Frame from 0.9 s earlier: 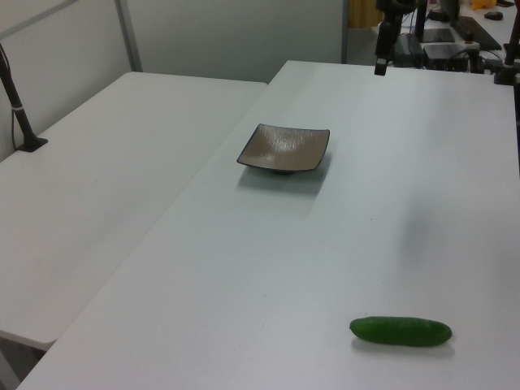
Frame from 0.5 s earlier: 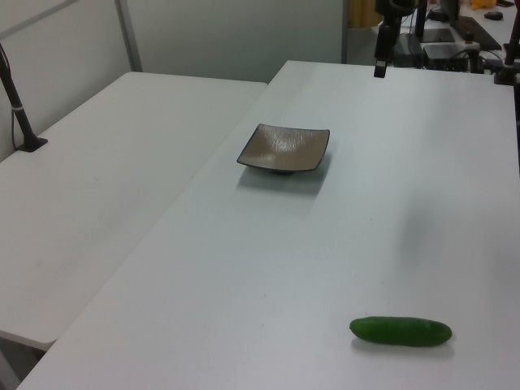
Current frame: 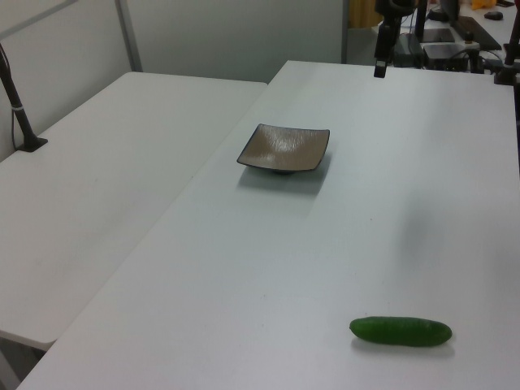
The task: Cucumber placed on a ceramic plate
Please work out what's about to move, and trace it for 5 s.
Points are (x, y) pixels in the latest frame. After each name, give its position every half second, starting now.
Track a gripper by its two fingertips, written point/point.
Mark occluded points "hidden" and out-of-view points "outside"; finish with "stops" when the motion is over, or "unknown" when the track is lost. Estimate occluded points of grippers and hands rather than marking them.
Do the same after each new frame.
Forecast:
green cucumber: (401, 331) (401, 331) (401, 331) (401, 331) (401, 331) (401, 331) (401, 331) (401, 331) (400, 323) (395, 263) (392, 174)
gripper: (387, 62)/(380, 77) (390, 72)/(386, 88) (391, 96)/(395, 115) (401, 143)/(408, 168) (412, 210)/(420, 244) (395, 260)/(400, 295) (396, 300)/(399, 338) (404, 316)/(409, 355) (407, 329)/(409, 347) (399, 268)/(400, 284) (397, 173)/(396, 184)

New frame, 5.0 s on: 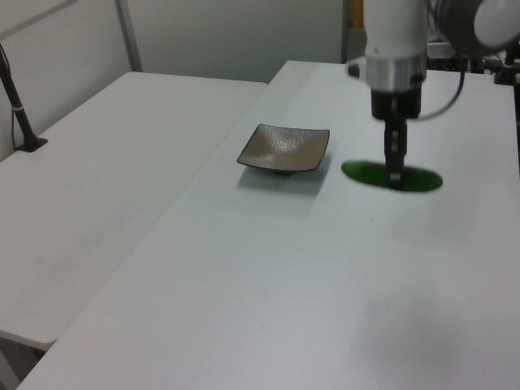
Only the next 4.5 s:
green cucumber: (392, 176) (392, 123) (361, 106) (312, 105) (291, 122) (284, 136) (279, 147) stops
gripper: (397, 177)/(396, 188) (399, 126)/(398, 134) (367, 109)/(364, 116) (316, 107)/(311, 113) (296, 124)/(290, 131) (289, 136)/(283, 144) (291, 118)/(279, 134) (317, 70)/(304, 84) (379, 40)/(367, 51) (418, 38)/(408, 50)

